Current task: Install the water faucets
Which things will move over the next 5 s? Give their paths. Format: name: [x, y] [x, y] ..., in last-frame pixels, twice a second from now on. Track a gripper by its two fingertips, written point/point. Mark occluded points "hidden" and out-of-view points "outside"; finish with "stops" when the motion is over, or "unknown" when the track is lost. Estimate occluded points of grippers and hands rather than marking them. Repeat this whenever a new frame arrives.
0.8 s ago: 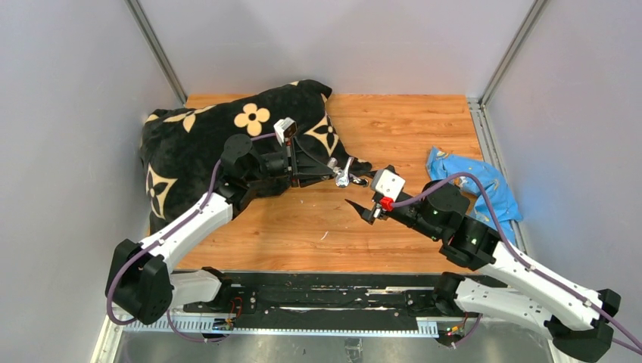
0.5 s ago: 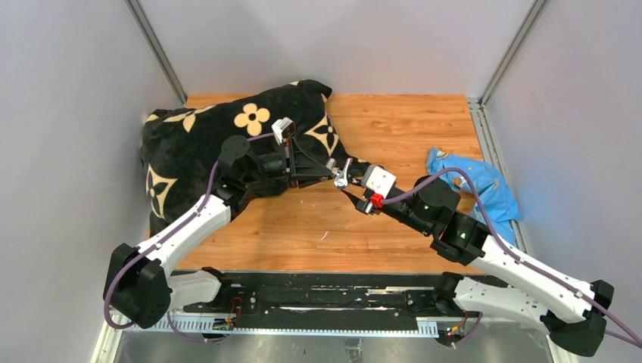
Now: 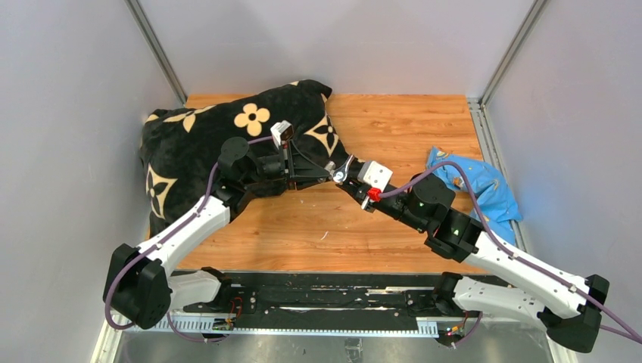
chrome water faucet: [341, 172] [343, 172] [336, 181] [343, 174] [339, 203] [337, 207] [336, 210] [336, 214] [336, 214] [336, 216] [339, 210]
robot's left gripper: [330, 177]/[330, 173] [327, 177]/[327, 175] [322, 183]/[322, 183] [326, 174]/[327, 172] [323, 200]/[325, 197] [320, 206]/[323, 203] [321, 207]/[324, 204] stops
robot's right gripper: [337, 181]/[340, 176] [338, 180]/[341, 178] [339, 184]/[337, 197] [371, 196]/[384, 187] [351, 227]/[363, 199] [333, 231]/[345, 204] [332, 219]/[341, 204] [332, 215]/[335, 210] [332, 218]/[336, 212] [332, 216]/[337, 209] [345, 206]/[366, 189]

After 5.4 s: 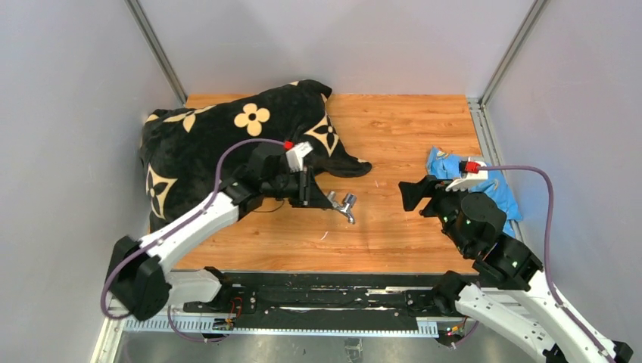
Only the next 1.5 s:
chrome water faucet: [343, 206] [397, 187] [423, 176] [423, 174]
robot's left gripper: [329, 205]/[332, 205] [382, 154]/[402, 155] [334, 158]/[359, 166] [261, 185]/[291, 190]
robot's right gripper: [401, 182]/[426, 182] [418, 194]/[440, 198] [416, 194]/[445, 200] [403, 192]/[437, 197]

